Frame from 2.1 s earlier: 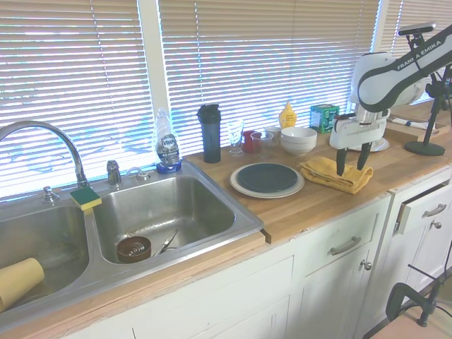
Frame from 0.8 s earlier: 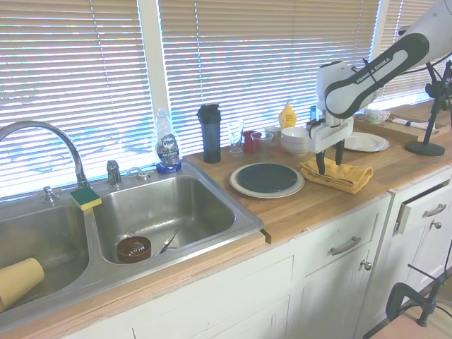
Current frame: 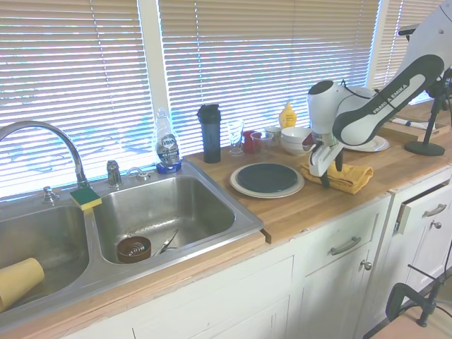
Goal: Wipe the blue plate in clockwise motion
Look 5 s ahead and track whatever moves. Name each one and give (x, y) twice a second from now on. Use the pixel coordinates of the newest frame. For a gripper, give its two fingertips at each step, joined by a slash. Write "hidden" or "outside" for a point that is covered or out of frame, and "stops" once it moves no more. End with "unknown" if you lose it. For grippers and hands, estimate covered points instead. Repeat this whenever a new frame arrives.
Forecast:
yellow cloth: (336, 174) (339, 172) (339, 172) (340, 170) (341, 169) (341, 169) (335, 173) (319, 165) (292, 139) (272, 160) (272, 173)
gripper: (337, 171)/(326, 186) (343, 165)/(333, 182) (344, 164)/(334, 182) (345, 167)/(337, 182) (345, 174)/(341, 180) (343, 178)/(343, 178) (333, 175)/(333, 175) (322, 152)/(321, 152) (300, 128)/(300, 128) (271, 152)/(271, 152) (279, 175)/(279, 175)

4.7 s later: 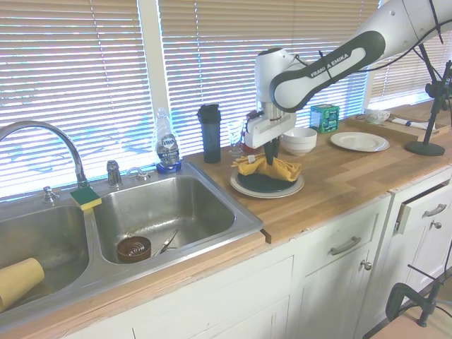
yellow cloth: (268, 168) (274, 176) (269, 179) (263, 179) (265, 170) (277, 169) (282, 180) (275, 181) (266, 179) (262, 173) (272, 166)
gripper: (271, 160)/(271, 160) (282, 178)/(282, 178) (274, 187)/(274, 187) (256, 179)/(256, 179) (261, 169)/(261, 169) (279, 168)/(279, 168) (285, 181)/(285, 181) (272, 186)/(272, 186) (254, 181)/(254, 181) (255, 169)/(255, 169) (268, 163)/(268, 163)

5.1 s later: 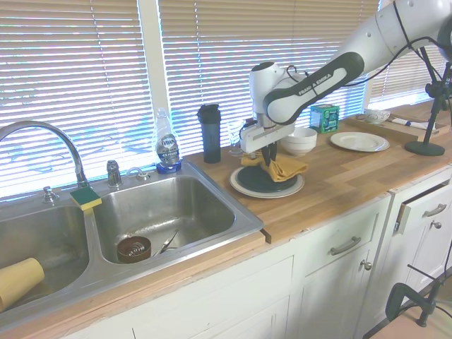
yellow cloth: (275, 165) (285, 174) (290, 161) (296, 148) (320, 144) (344, 146) (347, 154) (346, 163) (345, 170) stops
gripper: (272, 164)/(272, 164) (283, 174)/(283, 174) (278, 172)/(278, 172) (299, 141)/(299, 141) (326, 135)/(326, 135) (349, 139)/(349, 139) (350, 153)/(350, 153) (348, 172)/(348, 172) (345, 177)/(345, 177) (344, 177)/(344, 177) (347, 176)/(339, 178)

